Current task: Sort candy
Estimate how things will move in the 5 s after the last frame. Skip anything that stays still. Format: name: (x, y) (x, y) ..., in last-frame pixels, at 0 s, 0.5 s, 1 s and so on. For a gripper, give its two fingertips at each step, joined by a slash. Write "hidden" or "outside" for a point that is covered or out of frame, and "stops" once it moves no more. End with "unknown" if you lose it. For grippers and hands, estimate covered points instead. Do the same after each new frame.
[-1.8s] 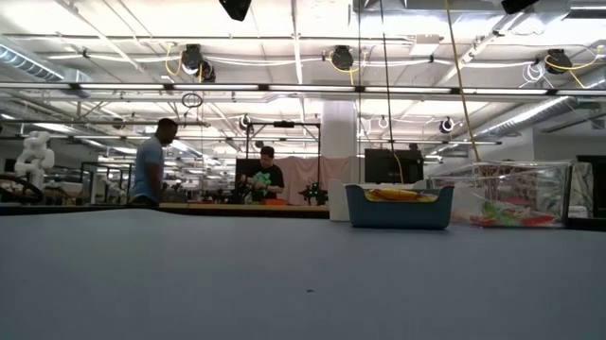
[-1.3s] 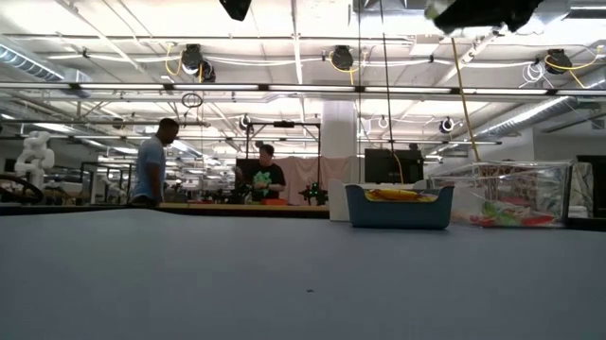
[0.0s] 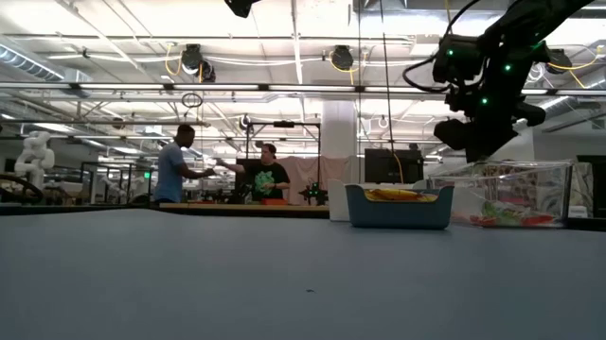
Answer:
robot's left gripper: outside outside outside outside (270, 47)/(270, 46) (206, 61)/(206, 60) (172, 84)/(172, 84) (165, 79)/(165, 79) (159, 71)/(159, 71) (147, 68)/(147, 68) (135, 72)/(135, 72)
robot's right gripper: (470, 164)/(478, 161) (447, 134)/(464, 135) (441, 51)/(435, 59) (473, 60)/(472, 60) (483, 81)/(483, 81) (493, 98)/(493, 98) (508, 105)/(508, 105) (522, 113)/(522, 113) (531, 100)/(531, 100) (538, 101)/(538, 101) (542, 100)/(542, 100)

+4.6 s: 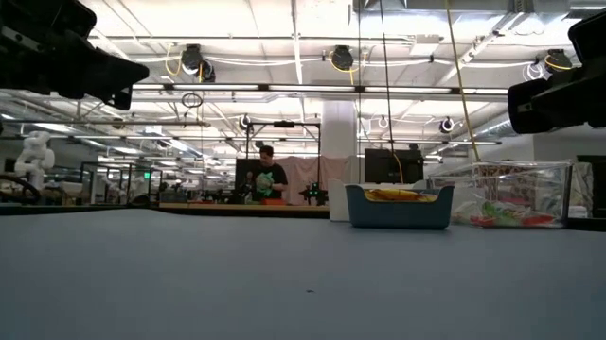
robot's left gripper: (145, 71)/(144, 71) (133, 73)/(133, 73) (132, 67)/(132, 67) (138, 72)/(138, 71) (139, 73)/(138, 72) (139, 72)/(138, 72) (139, 71)/(139, 71) (139, 70)/(139, 70) (139, 73)/(139, 72) (139, 74)/(139, 74) (143, 76)/(143, 76)
robot's right gripper: (539, 101)/(539, 101) (542, 98)/(542, 98) (521, 81)/(521, 81) (509, 90)/(509, 90) (499, 95)/(499, 95) (503, 74)/(503, 74) (496, 78)/(496, 78) (489, 82)/(489, 82) stops

